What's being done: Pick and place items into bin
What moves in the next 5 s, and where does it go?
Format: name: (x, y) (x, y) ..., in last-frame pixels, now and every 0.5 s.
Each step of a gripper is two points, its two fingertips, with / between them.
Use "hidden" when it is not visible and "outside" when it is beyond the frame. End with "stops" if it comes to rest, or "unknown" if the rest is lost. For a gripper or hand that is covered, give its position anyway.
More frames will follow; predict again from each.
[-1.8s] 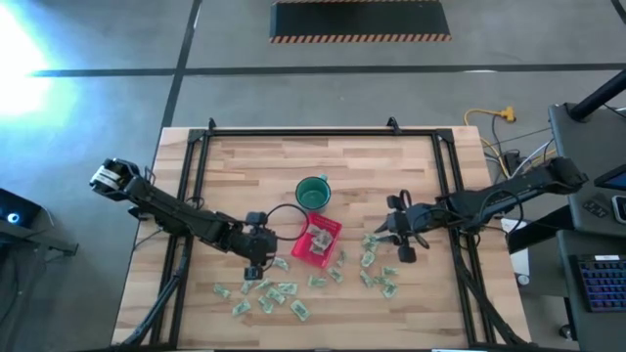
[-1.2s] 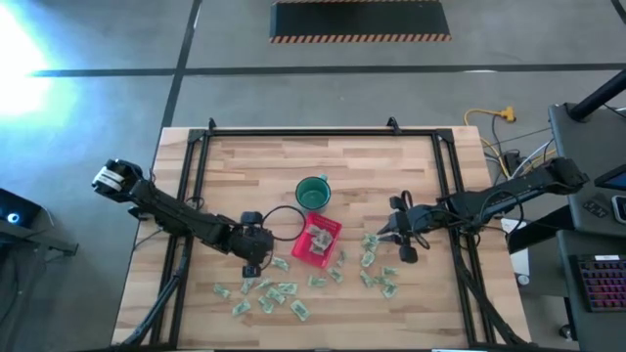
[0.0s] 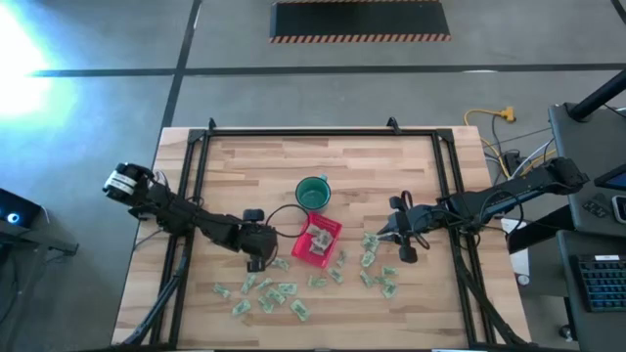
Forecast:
small green toy banknote: hidden hidden (292, 233) (312, 232) stops
small green toy banknote: (385, 236) (385, 236) (385, 236) (385, 236) (387, 236) (388, 237) (389, 236) (390, 236) (391, 236) (386, 233) (370, 223)
robot's left gripper: (268, 238)/(269, 247) (268, 241)/(268, 242) (292, 231)/(292, 232) (307, 235)/(306, 235) (306, 232)/(305, 242) (284, 228)/(284, 240) (282, 232)/(282, 243) stops
robot's right gripper: (378, 239)/(378, 235) (379, 239)/(378, 235) (378, 239)/(378, 235) (378, 239)/(377, 235) (378, 239)/(377, 235) (390, 241)/(390, 238) (391, 239)/(392, 236) (391, 240)/(392, 233) (392, 238)/(392, 235) (385, 232)/(385, 232) (369, 223)/(369, 223)

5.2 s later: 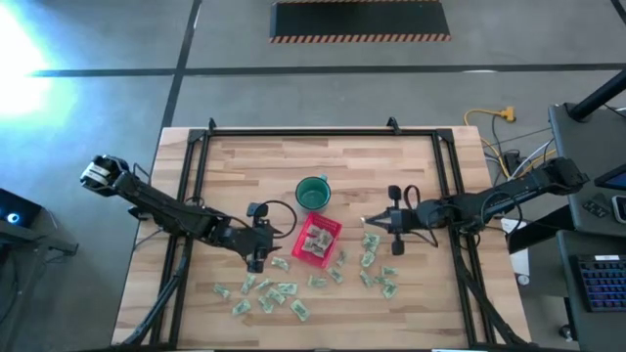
small green toy banknote: (364, 220) (353, 219) (329, 227) (315, 234) stops
small green toy banknote: hidden hidden hidden hidden (256, 260) (256, 260) (257, 261) (258, 262) (267, 258) (295, 245) (309, 244)
robot's left gripper: (282, 233)/(281, 245) (282, 233)/(281, 245) (281, 233)/(281, 245) (281, 233)/(280, 245) (263, 245)/(263, 255) (256, 249)/(257, 259) (256, 255)/(257, 260) (264, 255)/(264, 255) (275, 245)/(275, 245) (299, 241)/(299, 241) (308, 243)/(308, 243)
robot's right gripper: (366, 221)/(366, 221) (354, 220)/(354, 220) (322, 228)/(322, 228) (322, 237)/(321, 233) (336, 239)/(334, 232) (347, 247)/(345, 242) (351, 248)/(350, 244) (365, 233)/(365, 229) (383, 226)/(384, 223) (385, 228)/(385, 225) (378, 236)/(378, 233)

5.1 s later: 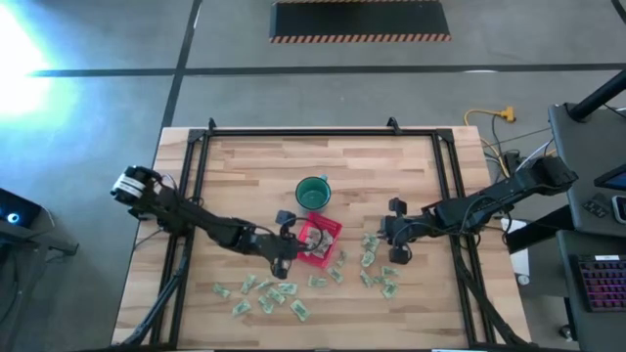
small green toy banknote: (370, 245) (370, 245) (370, 245) (369, 243) (368, 235) (367, 232) (358, 229) (350, 226) (336, 228) (327, 232) (324, 234)
robot's left gripper: (308, 245)/(308, 245) (308, 238)/(307, 248) (307, 238)/(306, 248) (306, 237)/(305, 247) (305, 237)/(304, 247) (305, 237)/(304, 247) (305, 237)/(304, 247) (305, 237)/(304, 247) (301, 236)/(300, 246) (288, 241)/(287, 252) (284, 251)/(282, 262)
robot's right gripper: (378, 237)/(378, 234) (373, 240)/(373, 237) (371, 242)/(371, 239) (371, 241)/(371, 233) (370, 235)/(371, 228) (371, 231)/(371, 228) (370, 226)/(370, 226) (358, 222)/(358, 222) (338, 228)/(338, 228) (329, 228)/(329, 227) (332, 230)/(331, 222)

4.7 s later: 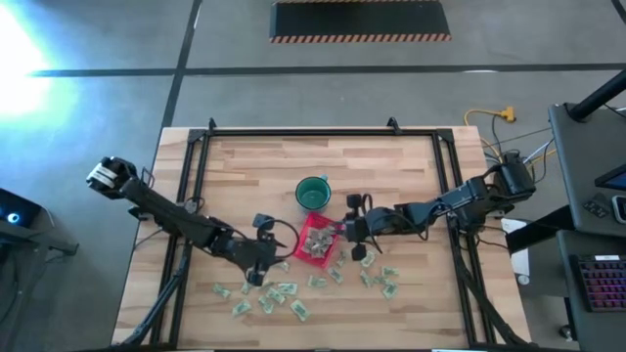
small green toy banknote: (280, 263) (280, 263) (280, 263) (280, 263) (280, 263) (283, 262) (297, 250) (307, 246) (312, 247) stops
robot's left gripper: (286, 247)/(285, 257) (283, 258)/(280, 268) (278, 254)/(277, 264) (277, 255)/(276, 265) (278, 260)/(277, 260) (275, 257)/(275, 257) (293, 242)/(293, 242) (302, 240)/(302, 240) (303, 239)/(302, 248) stops
robot's right gripper: (330, 229)/(330, 225) (338, 230)/(337, 222) (356, 231)/(355, 223) (362, 231)/(362, 225) (363, 231)/(363, 225) (370, 231)/(370, 226) (373, 231)/(373, 226) (373, 231)/(373, 227) (373, 231)/(373, 227) (370, 235)/(370, 230) (373, 239)/(373, 230)

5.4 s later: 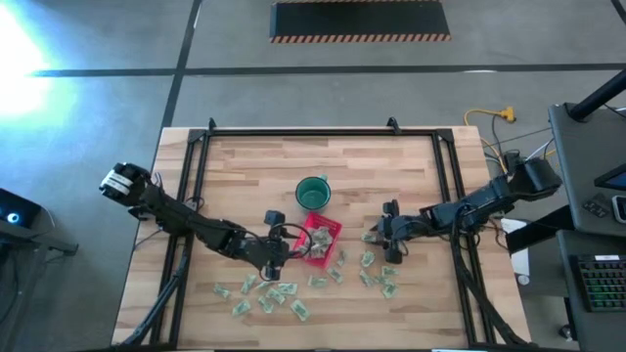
small green toy banknote: (369, 238) (369, 238) (369, 238) (366, 238) (350, 233) (336, 229) (328, 231) (323, 232) stops
robot's left gripper: (300, 238)/(299, 249) (299, 238)/(299, 250) (299, 238)/(298, 250) (299, 238)/(298, 250) (299, 238)/(298, 250) (299, 238)/(298, 250) (297, 238)/(296, 249) (293, 239)/(292, 251) (272, 262)/(271, 274) (271, 278)/(269, 290) (270, 278)/(269, 289)
robot's right gripper: (370, 242)/(370, 232) (369, 242)/(369, 234) (371, 240)/(371, 235) (364, 236)/(364, 236) (344, 229)/(344, 229) (335, 229)/(335, 228) (328, 227)/(328, 227) (328, 232)/(328, 225) (342, 230)/(341, 222) (351, 233)/(350, 227) (351, 233)/(350, 227)

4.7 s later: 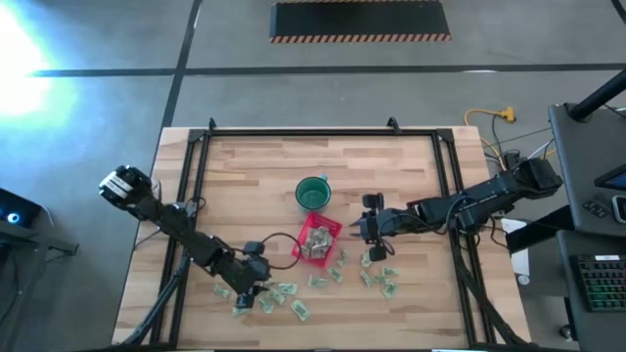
small green toy banknote: (263, 284) (263, 284) (262, 284) hidden (300, 245) (311, 237) (316, 238) stops
robot's left gripper: (270, 278)/(269, 289) (267, 276)/(267, 287) (264, 274)/(264, 283) (269, 280)/(268, 280) (293, 250)/(293, 251) (308, 238)/(308, 239) (311, 237)/(310, 243) (310, 236)/(309, 247) (309, 238)/(307, 250) stops
robot's right gripper: (351, 233)/(350, 227) (351, 233)/(350, 227) (352, 233)/(351, 228) (352, 233)/(352, 228) (352, 233)/(352, 228) (352, 232)/(352, 228) (354, 233)/(353, 228) (366, 257)/(365, 253) (369, 260)/(367, 254) (368, 263)/(364, 252) (365, 264)/(361, 254)

